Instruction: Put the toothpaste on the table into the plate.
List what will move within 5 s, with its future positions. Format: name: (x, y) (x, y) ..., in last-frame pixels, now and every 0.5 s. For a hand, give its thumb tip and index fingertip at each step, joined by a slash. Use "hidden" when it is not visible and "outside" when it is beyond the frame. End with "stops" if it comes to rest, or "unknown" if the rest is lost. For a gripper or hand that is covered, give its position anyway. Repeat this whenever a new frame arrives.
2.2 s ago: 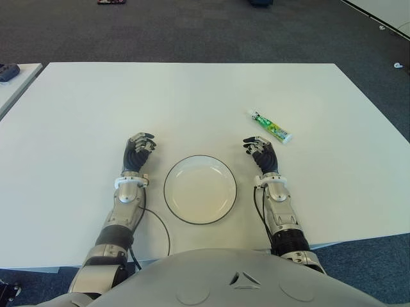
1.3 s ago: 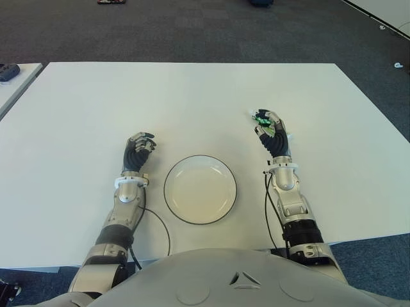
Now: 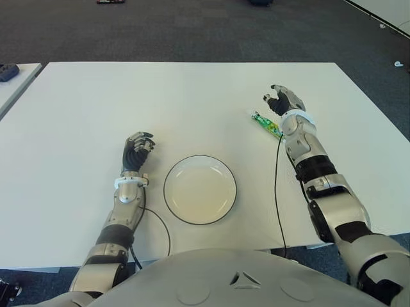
left robot hand: (152, 148)/(153, 136) (152, 147)/(153, 135) (152, 147)/(154, 135) (151, 148)/(152, 136) (151, 150)/(152, 138) (150, 150)/(151, 138) (146, 153)/(147, 140) (144, 154)/(146, 141) stops
right robot hand: (265, 97)/(271, 86) (262, 102)/(268, 93) (259, 109)/(266, 100) (263, 119)/(268, 109) (263, 130)/(270, 120) (263, 132)/(270, 121) (264, 135)/(269, 122) (267, 135)/(270, 123) (273, 133)/(274, 123) stops

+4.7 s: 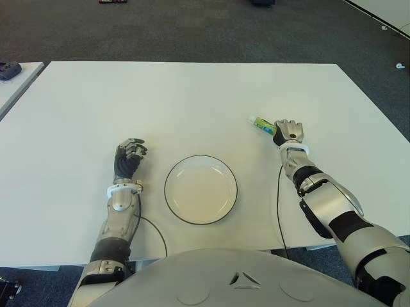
green toothpaste tube: (270, 129) (270, 129) (266, 127) (262, 126) (256, 121) (240, 109) (219, 112) (203, 134) (197, 160) (197, 180) (201, 184)
right robot hand: (275, 132)/(275, 123) (274, 132)/(274, 123) (269, 130)/(270, 122) (265, 128)/(266, 120) (261, 124)/(261, 115) (249, 111)/(245, 103) (231, 115)/(224, 105) (216, 135)/(206, 127) (210, 156)/(198, 150) (209, 169)/(198, 166) (208, 173)/(196, 166)

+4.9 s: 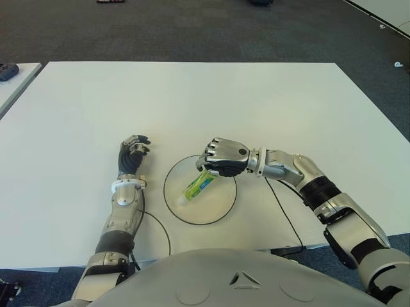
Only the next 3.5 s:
right robot hand: (209, 171)/(198, 168) (207, 180)/(188, 160) (204, 173)/(184, 141) (201, 156)/(183, 115) (203, 140)/(188, 94) (224, 126)/(216, 95) (246, 111)/(243, 96) (254, 123)/(253, 112)

